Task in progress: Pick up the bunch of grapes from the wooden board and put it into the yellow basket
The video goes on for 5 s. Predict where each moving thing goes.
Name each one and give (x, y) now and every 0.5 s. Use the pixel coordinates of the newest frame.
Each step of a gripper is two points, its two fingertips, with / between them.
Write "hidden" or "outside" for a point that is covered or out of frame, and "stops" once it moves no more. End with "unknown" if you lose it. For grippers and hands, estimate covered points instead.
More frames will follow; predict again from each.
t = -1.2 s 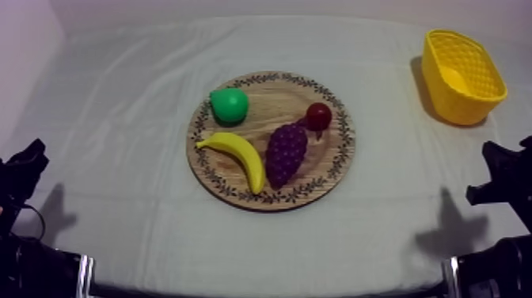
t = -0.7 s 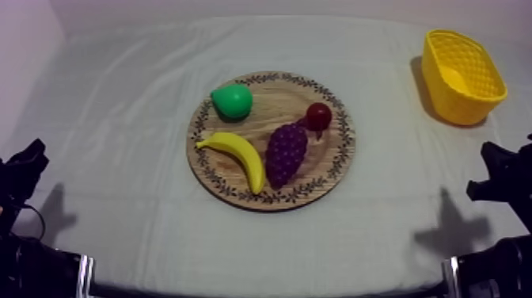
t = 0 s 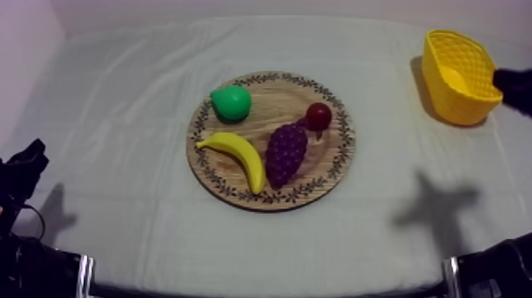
purple bunch of grapes: (286, 153) (286, 153) (286, 153) (286, 153) (286, 153) (286, 153) (285, 154) (296, 143) (350, 89) (404, 36) (451, 25)
robot's right gripper: (493, 76)/(493, 76) (450, 7)/(450, 7) (354, 41)/(354, 41) (299, 99)/(329, 94) (265, 113)/(326, 107) (259, 138)/(314, 131) (257, 148)/(308, 140) (261, 153)/(300, 144) (277, 113)/(319, 108) (363, 15)/(403, 26) (437, 20)/(469, 37)

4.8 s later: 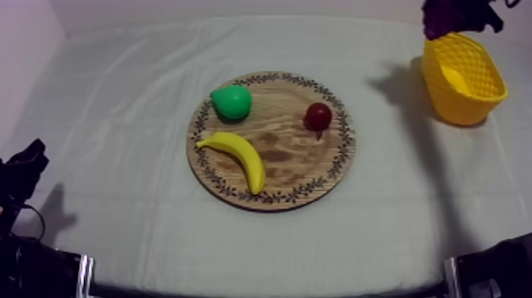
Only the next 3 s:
purple bunch of grapes: (441, 16) (467, 38) (456, 80) stops
robot's right gripper: (414, 15)/(449, 31) (440, 35)/(471, 53) (439, 32)/(480, 55) (465, 24)/(489, 37) (489, 51)/(492, 53) (484, 124)/(484, 124) (477, 154)/(477, 154)

